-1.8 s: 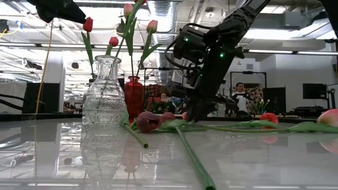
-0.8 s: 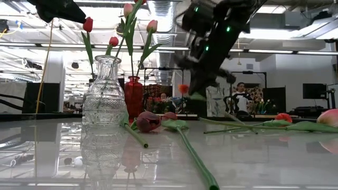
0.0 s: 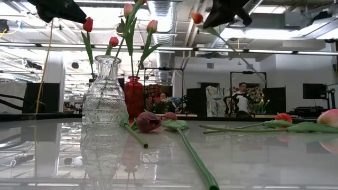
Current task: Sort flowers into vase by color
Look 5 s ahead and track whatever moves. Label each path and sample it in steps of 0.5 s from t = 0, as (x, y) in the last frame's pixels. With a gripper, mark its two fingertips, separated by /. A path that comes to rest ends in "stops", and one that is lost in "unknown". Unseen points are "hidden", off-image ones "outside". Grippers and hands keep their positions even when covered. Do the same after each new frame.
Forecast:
orange tulip: (222, 40) (208, 25) hidden (146, 8) (130, 10) (128, 20) (126, 25) (123, 32) stops
robot's right gripper: (204, 28)/(205, 28) (200, 15)/(200, 16) outside outside outside outside outside outside/(125, 7) (127, 8)/(129, 19) (171, 24)/(171, 35) (230, 69)/(238, 78)

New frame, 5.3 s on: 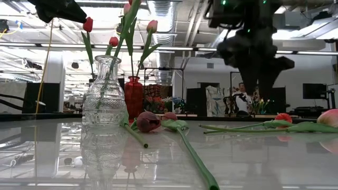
orange tulip: (263, 125) (263, 125) (263, 125) (263, 125) (263, 125) (262, 125) (258, 122) (249, 116) (227, 67) (209, 27) hidden
pink and yellow tulip: (296, 126) (296, 126) (296, 126) (296, 126) (296, 126) (296, 126) (296, 126) (297, 126) (303, 126) (307, 127) (307, 127)
robot's right gripper: (252, 95)/(264, 97) (260, 118)/(276, 116) (257, 118)/(277, 116) (258, 117)/(278, 115) (261, 122)/(277, 121) (262, 129)/(273, 129) (263, 128)/(267, 128) (251, 114)/(252, 115) (230, 69)/(232, 69) (199, 7)/(199, 8) outside

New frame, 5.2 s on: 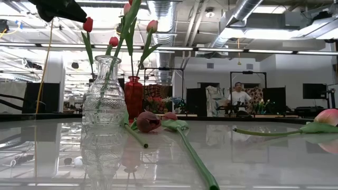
orange tulip: hidden (127, 4) (121, 9) (116, 13) (112, 17) (113, 25) (112, 30) (112, 34) (107, 33) stops
robot's right gripper: outside outside outside outside outside outside (112, 3)/(114, 6) (111, 14)/(116, 22) (125, 14)/(130, 25) (175, 28)/(180, 43) (172, 88)/(185, 100)

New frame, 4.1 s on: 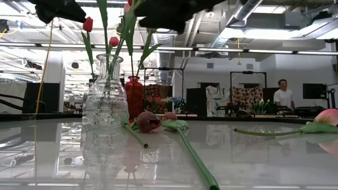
pink tulip with long green stem: (186, 141) (186, 141) (186, 141) (187, 141) (195, 141) (203, 141) (207, 118) (210, 81) (214, 44) (212, 15) (198, 4)
pink and yellow tulip: (307, 127) (307, 127) (307, 127) (307, 127) (307, 127) (307, 127) (311, 124) (318, 120) (324, 120) (327, 125) (327, 125)
robot's left gripper: (85, 20)/(85, 17) (85, 20)/(85, 16) (85, 20)/(85, 16) (83, 21)/(83, 16) (83, 21)/(83, 16) (83, 21)/(83, 16) (83, 21)/(83, 16) (84, 20)/(84, 16) (88, 11)/(87, 8) outside outside
robot's right gripper: (135, 14)/(139, 24) (177, 39)/(185, 54) (172, 98)/(186, 109) (171, 115)/(186, 122) (169, 127)/(186, 133) (173, 132)/(183, 135) (177, 131)/(178, 131) (182, 89)/(182, 89) (189, 31)/(189, 32) outside outside

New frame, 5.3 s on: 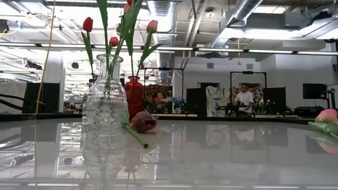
pink tulip with long green stem: (193, 3) (195, 4) (198, 4) (196, 5) (194, 6) (188, 6) (174, 4) hidden hidden hidden hidden

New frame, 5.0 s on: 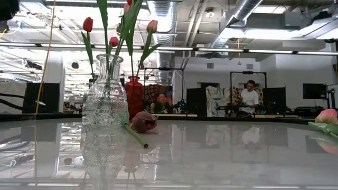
robot's right gripper: outside outside outside outside outside outside/(175, 1) (152, 62)/(159, 66) (139, 98)/(149, 101) (139, 101)/(149, 104) (137, 104)/(147, 107) (138, 118)/(148, 118)

